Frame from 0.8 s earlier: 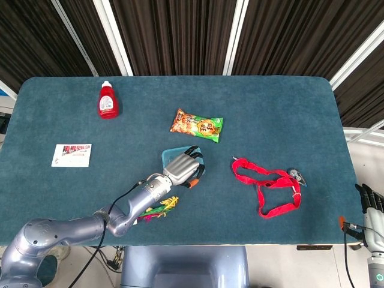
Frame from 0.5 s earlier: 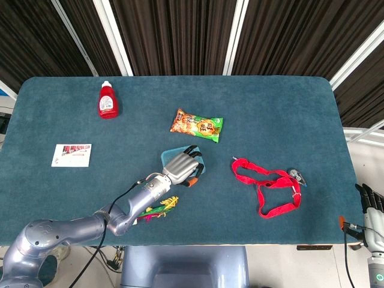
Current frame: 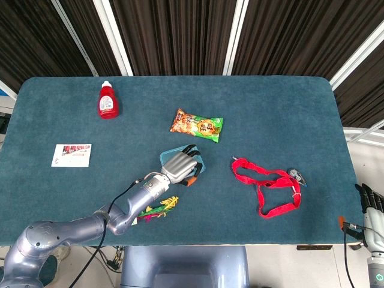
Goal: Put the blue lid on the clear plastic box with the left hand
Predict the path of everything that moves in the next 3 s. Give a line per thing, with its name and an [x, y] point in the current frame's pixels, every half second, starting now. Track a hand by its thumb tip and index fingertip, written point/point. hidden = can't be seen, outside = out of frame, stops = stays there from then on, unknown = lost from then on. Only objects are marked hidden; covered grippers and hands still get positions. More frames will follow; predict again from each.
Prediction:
left robot hand: [200, 164]/[200, 154] [199, 164]/[199, 154] [198, 164]/[199, 154] [198, 165]/[199, 154] [197, 163]/[197, 152] [198, 162]/[199, 149] [168, 157]/[174, 143]

